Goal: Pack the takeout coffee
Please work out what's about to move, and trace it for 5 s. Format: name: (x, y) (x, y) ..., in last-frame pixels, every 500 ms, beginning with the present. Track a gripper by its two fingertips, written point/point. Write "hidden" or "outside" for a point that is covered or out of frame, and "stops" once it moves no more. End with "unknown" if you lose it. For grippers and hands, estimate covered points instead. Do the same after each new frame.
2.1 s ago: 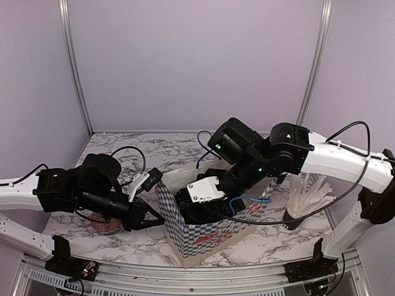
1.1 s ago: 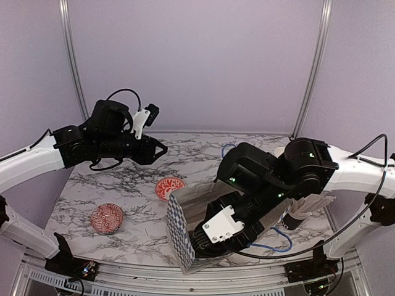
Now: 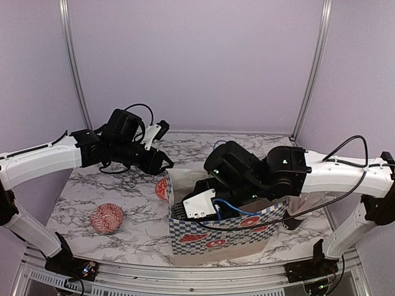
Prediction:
blue checkered paper bag: (225, 216) (219, 216) (214, 221) (214, 222) (214, 223) (213, 224) (212, 225) (211, 226) stops
black lidded coffee cup: hidden (181, 220) (194, 223) (199, 224) (199, 224) (197, 222) (195, 220) (193, 221) (190, 224) (190, 226) (192, 229)
robot's left gripper: (162, 160)/(172, 165) (159, 159)/(169, 165) (162, 150)/(173, 157) (165, 146)/(173, 153) (180, 171)/(187, 182) (189, 184)/(189, 185) (185, 178)/(185, 178) (192, 199)/(192, 199) (191, 191)/(194, 204) (149, 124)/(161, 145) (152, 168)/(165, 175)
robot's right gripper: (201, 220)/(194, 196) (189, 216)/(181, 190) (209, 241)/(196, 216) (213, 238)/(202, 213) (213, 237)/(202, 212) (210, 233)/(199, 208) (201, 222)/(191, 195) (205, 235)/(194, 210) (201, 238)/(189, 214) (202, 240)/(191, 216) (209, 243)/(198, 220)

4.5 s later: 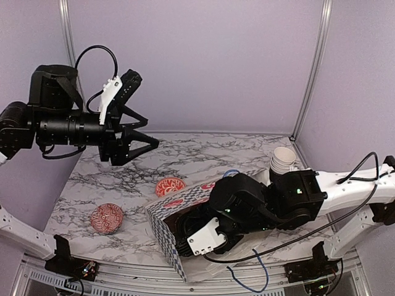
blue checkered paper bag: (210, 227) (210, 228) (210, 229) (210, 228) (210, 227) (210, 226) (208, 220) (206, 215) stops
black lidded coffee cup: (190, 226) (192, 229) (193, 231) (192, 231) (192, 232) (194, 234) (181, 228) (174, 223) stops
robot's left gripper: (149, 124)/(161, 145) (152, 168)/(165, 175) (160, 185)/(171, 191) (162, 190)/(172, 196) (162, 192)/(172, 198) (163, 193)/(172, 199) (162, 197)/(170, 203) (166, 201)/(173, 208) (153, 183)/(162, 189) (141, 162)/(150, 169) (133, 142)/(142, 151)
robot's right gripper: (202, 240)/(191, 216) (209, 243)/(198, 220) (202, 243)/(192, 221) (197, 242)/(187, 220) (200, 244)/(188, 224) (202, 245)/(190, 226) (193, 242)/(181, 222) (179, 235)/(167, 214) (183, 231)/(173, 210) (182, 232)/(173, 211) (185, 233)/(176, 213)

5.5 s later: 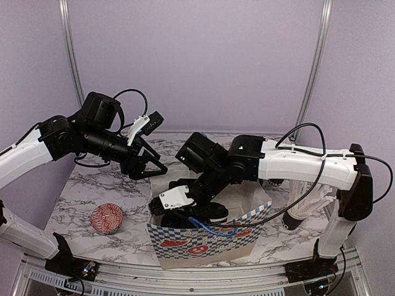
white wrapped straw: (294, 199) (294, 199) (294, 199) (294, 199) (294, 199) (294, 199) (294, 195) (295, 179) (302, 130) (277, 151) (242, 194)
robot's left gripper: (159, 158)/(166, 171) (162, 157)/(169, 169) (154, 144)/(163, 158) (141, 127)/(154, 140) (141, 140)/(154, 152) (139, 139)/(152, 150) (139, 141)/(152, 151) (140, 142)/(152, 152) (141, 142)/(154, 152) (140, 143)/(154, 152) (144, 149)/(158, 158)
robot's right gripper: (181, 231)/(170, 204) (182, 227)/(167, 196) (190, 204)/(171, 169) (273, 137)/(276, 119) (283, 167)/(287, 158) (287, 175)/(288, 169) (288, 177)/(288, 176) (296, 141)/(296, 141) (337, 82)/(337, 82) (303, 103)/(303, 103) (274, 157)/(266, 141)

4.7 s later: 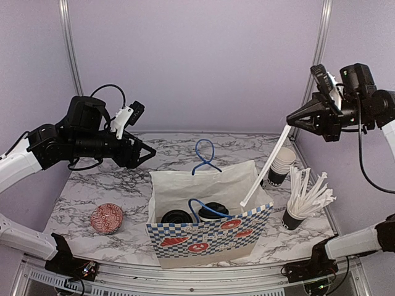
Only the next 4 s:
white wrapped straw: (265, 165) (230, 208) stops
white wrapped straw: (296, 197) (296, 197) (296, 197) (296, 196) (295, 190) (292, 144) (281, 136) (258, 174) (241, 202)
robot's left gripper: (141, 144)/(155, 153) (145, 151)/(158, 161) (141, 155)/(154, 165) (141, 159)/(154, 169) (141, 159)/(154, 169) (142, 157)/(155, 168) (142, 157)/(155, 167) (140, 155)/(153, 165) (135, 155)/(149, 165)
robot's right gripper: (287, 121)/(287, 121) (272, 154)/(266, 139) (291, 166)/(296, 157) (294, 175)/(298, 167) (298, 164)/(298, 164) (315, 106)/(315, 106) (311, 105)/(311, 105) (270, 146)/(269, 145) (259, 147)/(255, 119)

